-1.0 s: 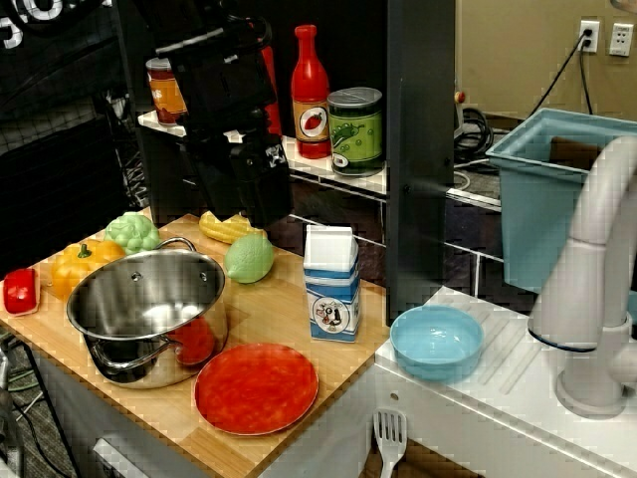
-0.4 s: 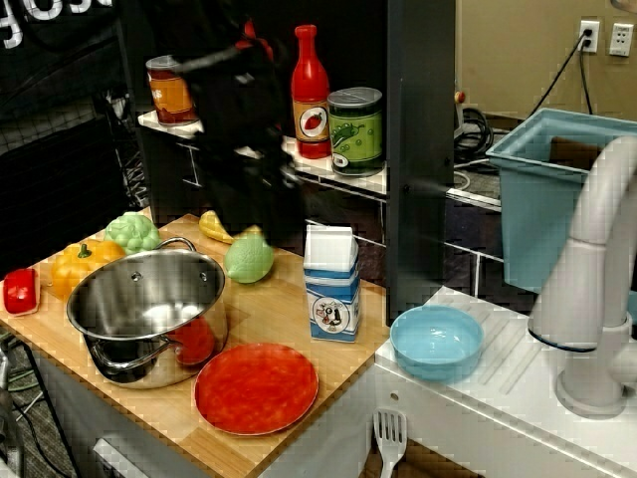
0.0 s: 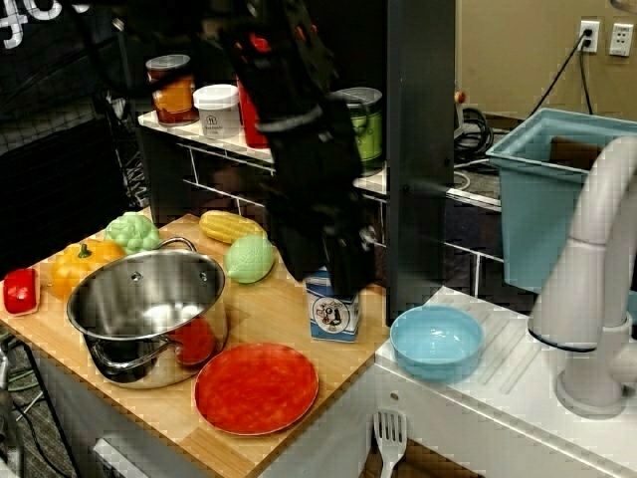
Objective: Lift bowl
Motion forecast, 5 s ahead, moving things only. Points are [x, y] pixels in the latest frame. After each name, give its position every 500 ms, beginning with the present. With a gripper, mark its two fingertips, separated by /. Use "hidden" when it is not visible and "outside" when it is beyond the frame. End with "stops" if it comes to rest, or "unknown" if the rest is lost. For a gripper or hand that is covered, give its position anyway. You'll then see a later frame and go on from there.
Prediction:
light blue bowl: [437, 343] [437, 343] [437, 343] [437, 343] [437, 343] [437, 343] [437, 343] [437, 343] [433, 350] [404, 354] [384, 334]
black robot gripper: [300, 278]/[347, 296] [345, 307]/[392, 330] [399, 307]/[448, 330] [428, 303]/[479, 326] [421, 315]/[470, 337] [412, 329]/[459, 350] [414, 337]/[460, 356] [426, 355]/[471, 382] [439, 383]/[459, 398] [422, 373]/[439, 386] [403, 345]/[420, 357]

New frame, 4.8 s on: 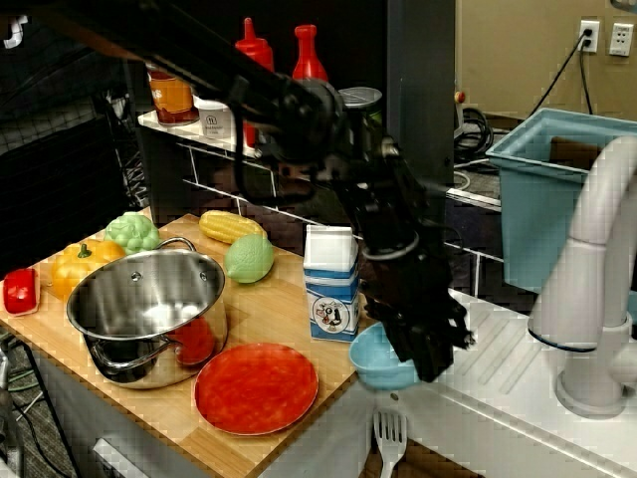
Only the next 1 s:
light blue bowl: [394, 354] [372, 305] [362, 256]
black robot gripper: [412, 366]/[429, 378] [391, 311]/[409, 323] [380, 252]/[397, 264]

